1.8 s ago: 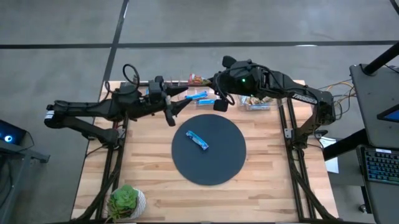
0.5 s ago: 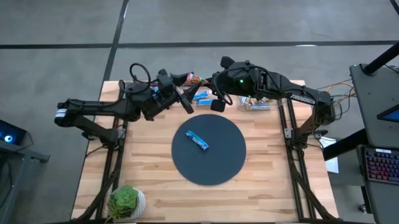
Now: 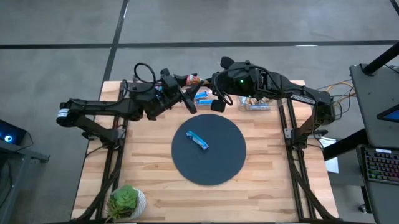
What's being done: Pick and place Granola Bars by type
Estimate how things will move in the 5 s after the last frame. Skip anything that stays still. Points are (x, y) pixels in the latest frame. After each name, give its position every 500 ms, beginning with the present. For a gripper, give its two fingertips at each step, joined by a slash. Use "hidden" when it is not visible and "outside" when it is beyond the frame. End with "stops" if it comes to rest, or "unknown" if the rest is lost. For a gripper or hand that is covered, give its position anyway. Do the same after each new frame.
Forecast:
red, tan and blue wrapped granola bar: (198, 80) (198, 81) (198, 81) (198, 81) (197, 80) (186, 75) (163, 66) (147, 63) hidden hidden hidden
robot's left gripper: (197, 74)/(203, 80) (198, 76)/(201, 79) (198, 76)/(200, 79) (199, 76)/(200, 79) (198, 75)/(199, 77) (189, 70)/(191, 72) (161, 60)/(163, 62) (143, 62)/(145, 62) (137, 74)/(139, 75) (136, 84)/(138, 84) (137, 85)/(140, 85)
robot's right gripper: (204, 83)/(204, 82) (204, 83)/(204, 82) (204, 83)/(204, 82) (204, 84)/(204, 81) (203, 87)/(205, 77) (205, 85)/(208, 73) (205, 86)/(209, 74) (205, 87)/(209, 76) stops

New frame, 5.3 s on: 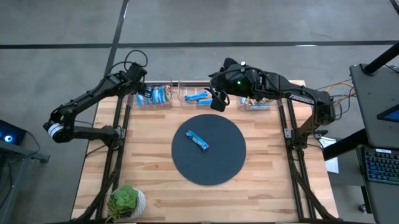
robot's left gripper: (136, 85)/(142, 87) (136, 85)/(142, 87) (137, 86)/(142, 88) (140, 87)/(140, 87) (140, 87)/(140, 87) (146, 81)/(146, 81) (155, 85)/(155, 85) (171, 97)/(171, 97) (175, 99)/(175, 99) (187, 109)/(187, 109) (187, 109)/(187, 109)
robot's right gripper: (206, 88)/(209, 77) (206, 88)/(209, 77) (206, 88)/(209, 77) (206, 88)/(209, 77) (206, 88)/(209, 77) (206, 88)/(209, 77) (206, 88)/(209, 77) (210, 95)/(213, 84) (216, 97)/(217, 92) (227, 96)/(227, 96) (243, 107)/(243, 107)

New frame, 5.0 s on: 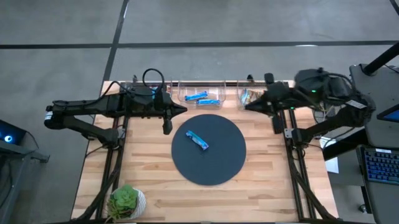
robot's left gripper: (187, 109)/(187, 109) (188, 108)/(188, 108) (196, 115)/(196, 115) (202, 120)/(202, 120) (201, 122)/(201, 122) (201, 128)/(201, 128) (197, 134)/(197, 134) (195, 137)/(195, 137) (191, 136)/(191, 136) stops
robot's right gripper: (243, 107)/(243, 107) (258, 109)/(258, 109) (257, 109)/(257, 109) (257, 109)/(257, 109) (256, 110)/(256, 110) (254, 111)/(254, 111) (253, 112)/(253, 112) (250, 113)/(250, 113) (247, 113)/(247, 113) stops

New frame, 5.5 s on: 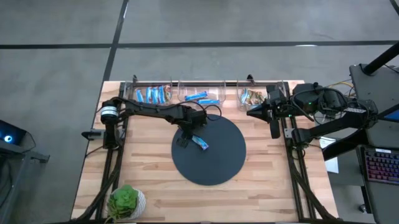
blue wrapped granola bar: (197, 140) (197, 140) (197, 140) (197, 140) (197, 140) (196, 141) (199, 136) (205, 128) (207, 118) (207, 104) (204, 92)
robot's left gripper: (194, 133)/(192, 136) (195, 131)/(191, 138) (193, 133)/(190, 140) (193, 134)/(190, 140) (191, 135)/(190, 138) (191, 135)/(190, 138) (191, 135)/(190, 137) (195, 131)/(194, 133) (203, 110)/(203, 112) (202, 100)/(201, 102) (196, 88)/(196, 90)

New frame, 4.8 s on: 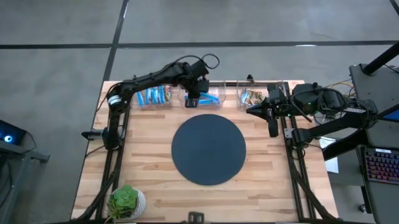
blue wrapped granola bar: (206, 96) (200, 85) (197, 86) (195, 89) (194, 94) stops
robot's left gripper: (200, 95)/(199, 97) (192, 82)/(192, 85) (191, 87)/(192, 89) (189, 91)/(190, 93) (189, 91)/(190, 93) (189, 90)/(190, 95) (188, 90)/(190, 95) (189, 90)/(189, 91) (191, 88)/(191, 88) (203, 82)/(203, 82) (205, 85)/(205, 85)

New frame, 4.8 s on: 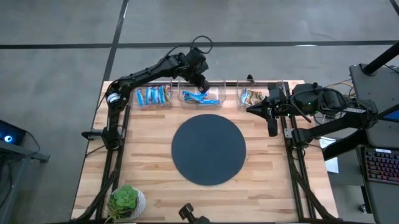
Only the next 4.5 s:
robot's left gripper: (204, 82)/(204, 82) (211, 97)/(211, 97) (211, 115)/(211, 115) (213, 114)/(213, 114) (206, 108)/(206, 109) (191, 109)/(191, 109) (174, 111)/(174, 111) (171, 122)/(171, 122) (169, 123)/(169, 123) (170, 127)/(170, 127)
robot's right gripper: (247, 110)/(247, 110) (247, 110)/(247, 110) (247, 110)/(247, 110) (246, 111)/(246, 111) (239, 108)/(239, 108) (237, 108)/(237, 108) (242, 113)/(242, 113) (246, 114)/(246, 114) (242, 119)/(242, 119) (240, 123)/(240, 123)

